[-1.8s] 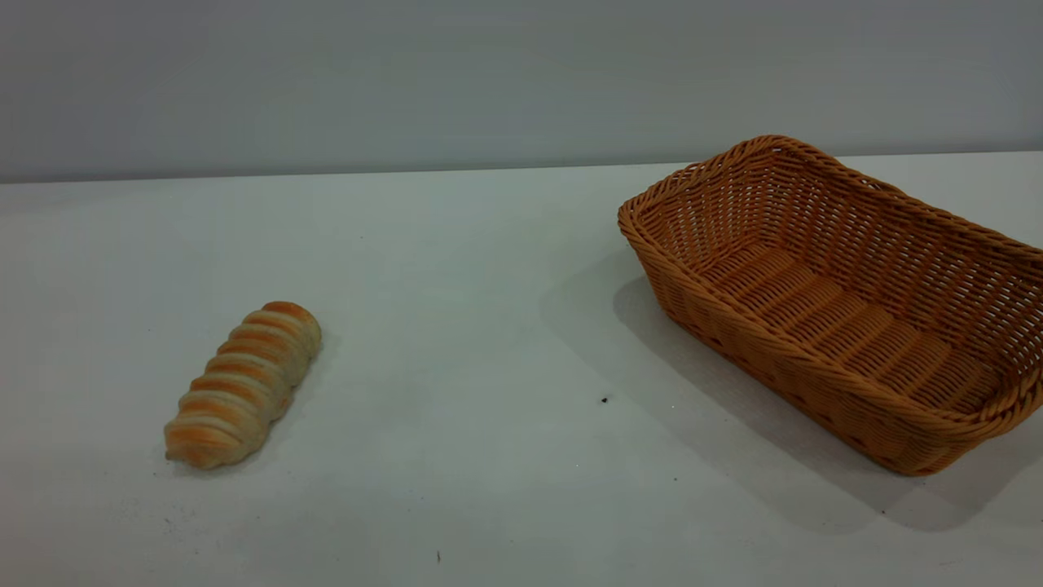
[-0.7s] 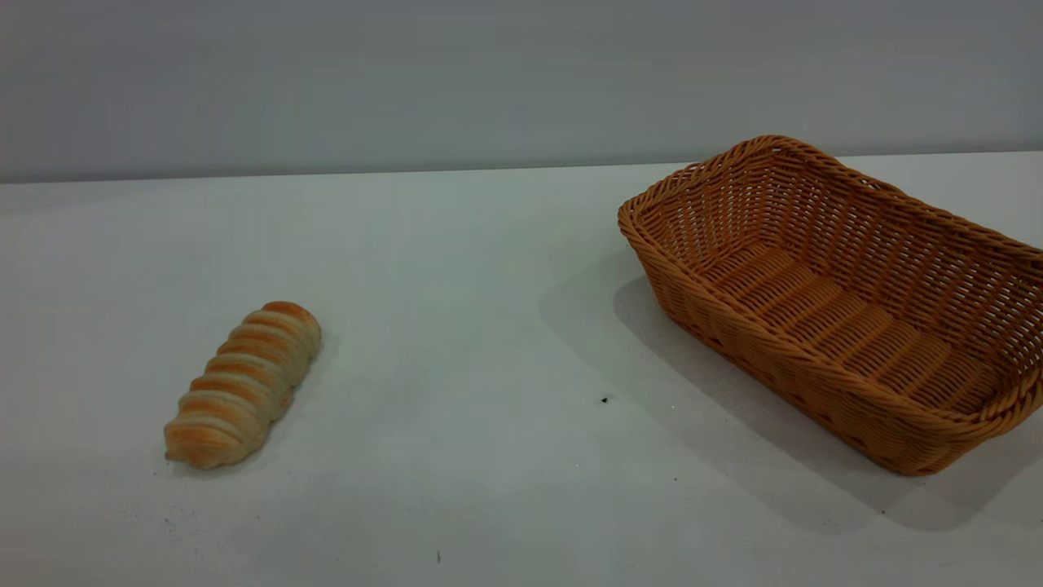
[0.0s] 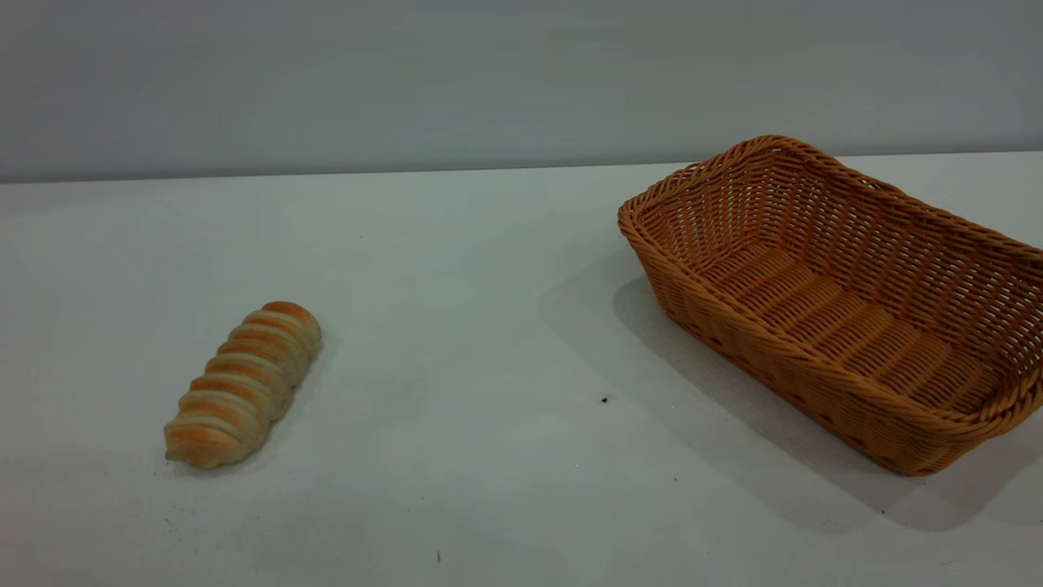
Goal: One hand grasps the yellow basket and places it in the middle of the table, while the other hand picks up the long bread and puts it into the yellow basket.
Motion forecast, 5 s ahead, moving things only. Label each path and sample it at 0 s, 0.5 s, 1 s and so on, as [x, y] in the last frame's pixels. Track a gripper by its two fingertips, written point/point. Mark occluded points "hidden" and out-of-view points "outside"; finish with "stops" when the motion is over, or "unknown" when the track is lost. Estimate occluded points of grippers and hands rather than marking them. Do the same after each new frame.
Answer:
woven wicker basket: [846, 305] [846, 305] [846, 305] [846, 305] [846, 305] [846, 305] [846, 305] [844, 306] [821, 296] [691, 293] [560, 317]
robot's right gripper: outside outside outside [1032, 202]/outside outside [1028, 295]/outside [988, 370]/outside [1021, 393]/outside outside [858, 285]/[874, 288] [759, 325]/[775, 329]

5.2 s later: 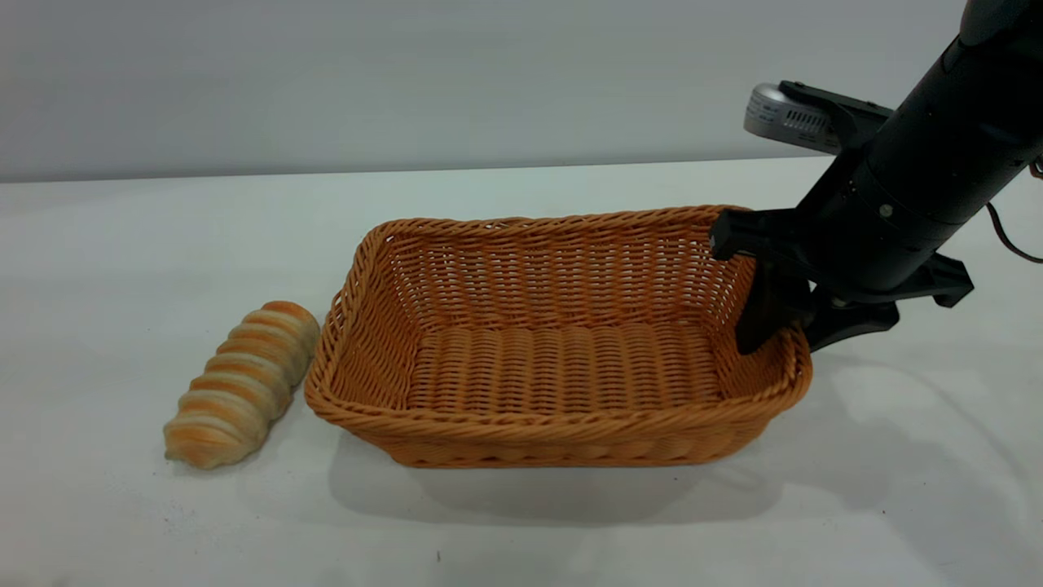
long ridged bread: [244, 385] [244, 385] [244, 385] [244, 385] [244, 385] [244, 385] [245, 384] [245, 360] [273, 245] [378, 180] [493, 245]
robot's left gripper: outside outside outside outside/[69, 293] [119, 289]/[188, 287] [207, 369]/[266, 372] [219, 395]/[268, 401] [240, 394]/[248, 395] [214, 226]/[223, 227] [378, 172]/[386, 172] [489, 263]/[497, 265]
robot's right gripper: [746, 336]/[785, 343] [724, 309]/[798, 311] [749, 169]/[819, 167] [781, 95]/[847, 86] outside outside outside outside outside outside outside

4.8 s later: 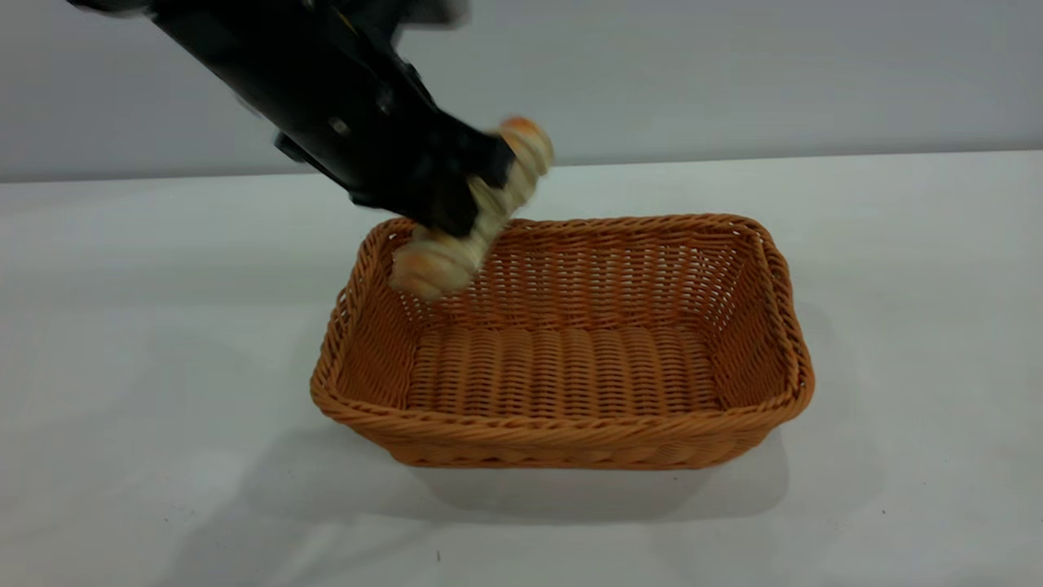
long ridged bread: [473, 209] [524, 297] [587, 338] [614, 351] stops
robot's left gripper: [456, 223]/[464, 224] [492, 261]/[522, 271] [442, 175]/[501, 199] outside outside outside outside outside outside outside outside

